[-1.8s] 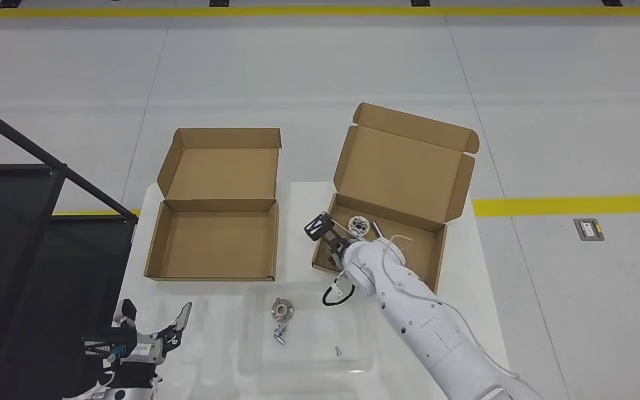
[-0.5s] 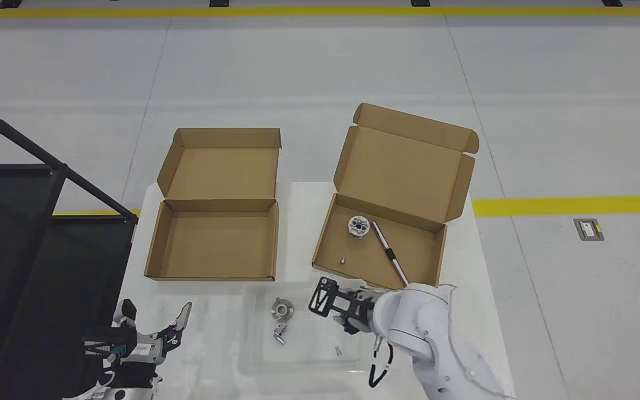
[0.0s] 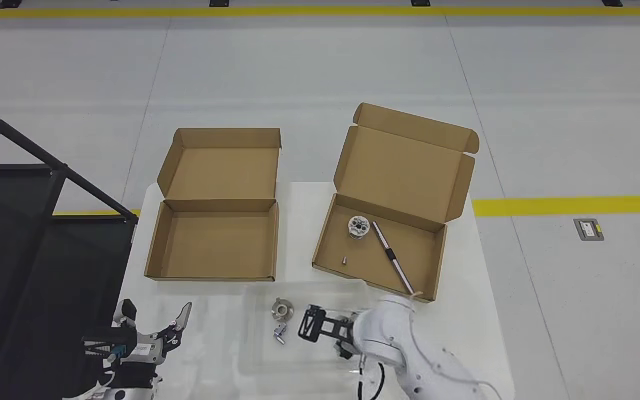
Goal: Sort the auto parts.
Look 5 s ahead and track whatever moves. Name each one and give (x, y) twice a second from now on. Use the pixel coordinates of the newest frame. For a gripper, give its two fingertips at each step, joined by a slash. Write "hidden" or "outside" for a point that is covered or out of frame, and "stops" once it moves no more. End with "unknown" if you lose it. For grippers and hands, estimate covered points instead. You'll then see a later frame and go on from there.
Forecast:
robot's right gripper: (335, 352)/(343, 322) (335, 362)/(342, 335) (336, 362)/(342, 337) (332, 362)/(338, 336) (333, 364)/(338, 340) (332, 354)/(336, 338) (332, 344)/(334, 334) (333, 343)/(336, 334) (326, 327)/(326, 326) (333, 256)/(334, 256) (356, 251)/(357, 251)

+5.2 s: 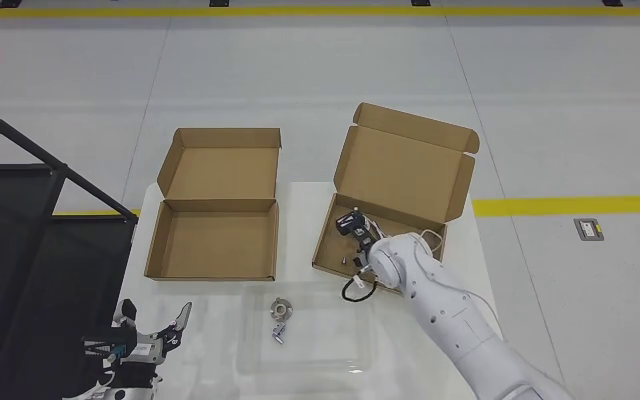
robot's left gripper: (120, 301)/(192, 304) (120, 301)/(192, 304) (120, 301)/(192, 304) (120, 301)/(192, 304) (120, 301)/(192, 304) (123, 301)/(195, 304) (171, 261)/(234, 304) (237, 266)/(253, 336) (247, 279)/(256, 348) (273, 289)/(247, 346) (298, 301)/(251, 342)
robot's right gripper: (360, 253)/(360, 252) (358, 254)/(362, 252) (357, 256)/(368, 250) (351, 250)/(360, 245) (326, 301)/(344, 262) (326, 329)/(349, 262) (308, 357)/(319, 274) (319, 364)/(339, 279) (323, 351)/(350, 270) (333, 333)/(376, 262) (340, 340)/(382, 270)

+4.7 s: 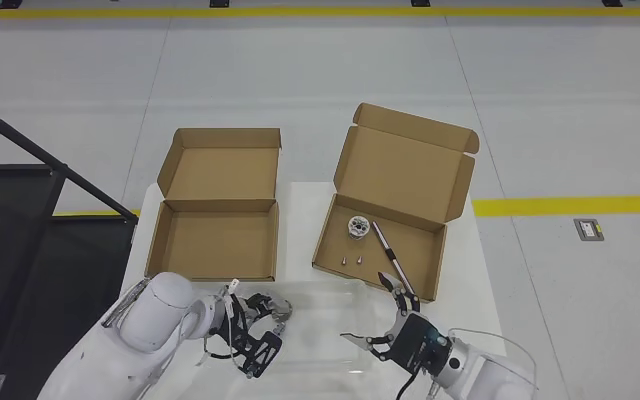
round metal flange: (281, 309) (281, 309) (281, 309) hidden hidden hidden hidden hidden hidden hidden (234, 253)
robot's left gripper: (289, 296)/(252, 347) (298, 301)/(251, 343) (305, 297)/(259, 337) (308, 301)/(261, 335) (303, 302)/(269, 326) (294, 303)/(272, 320) (294, 303)/(272, 320) (293, 307)/(276, 320) (293, 308)/(285, 315) (292, 282)/(285, 290) (227, 243)/(226, 254)

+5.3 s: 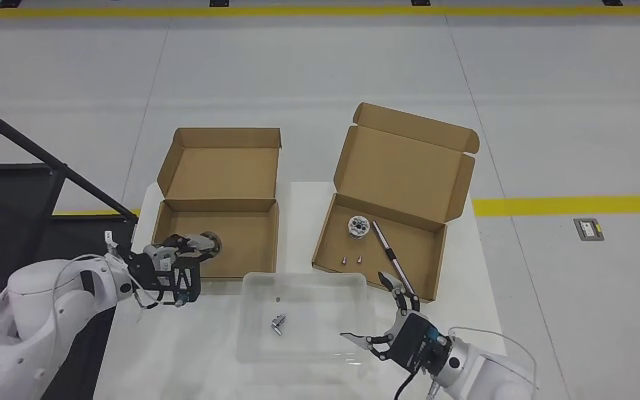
round metal flange: (209, 244) (198, 235) hidden hidden hidden hidden (210, 254) (210, 254) hidden hidden (210, 254)
robot's left gripper: (213, 240)/(213, 251) (202, 229)/(203, 241) (202, 223)/(203, 234) (210, 227)/(209, 237) (216, 238)/(214, 248) (215, 243)/(213, 256) (219, 211)/(213, 251) (247, 213)/(231, 256) (284, 267)/(246, 306) (305, 306)/(249, 336) (306, 310)/(247, 331)

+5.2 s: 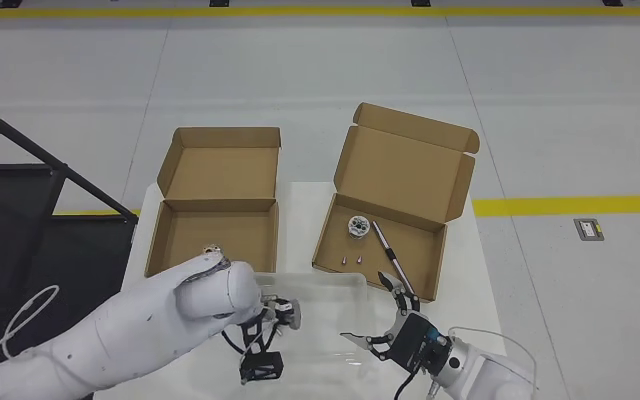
robot's left gripper: (306, 316)/(246, 322) (319, 320)/(266, 317) (320, 320)/(265, 317) (318, 313)/(261, 325) (311, 319)/(257, 337) (308, 311)/(258, 336) (302, 314)/(260, 340) (294, 317)/(266, 337) (286, 321)/(277, 327) (296, 308)/(288, 314) (289, 285)/(283, 292)

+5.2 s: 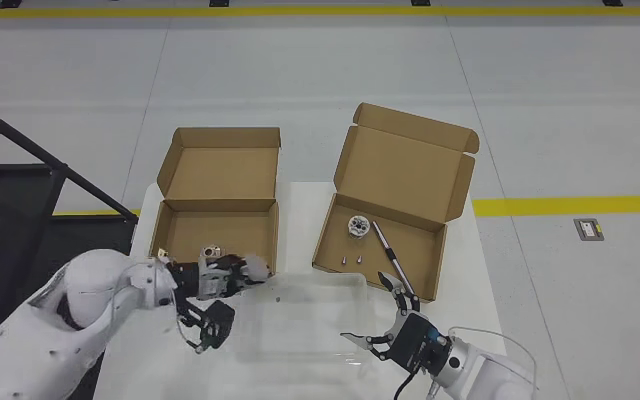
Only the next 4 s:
metal elbow fitting: hidden hidden (215, 231) (215, 231) (221, 232) hidden hidden (231, 242) (231, 242)
robot's left gripper: (270, 268)/(267, 277) (232, 280)/(235, 288) (213, 228)/(216, 237) (213, 224)/(216, 233) (221, 225)/(222, 234) (240, 242)/(238, 251) (240, 240)/(237, 249) (239, 219)/(234, 243) (237, 186)/(243, 215)

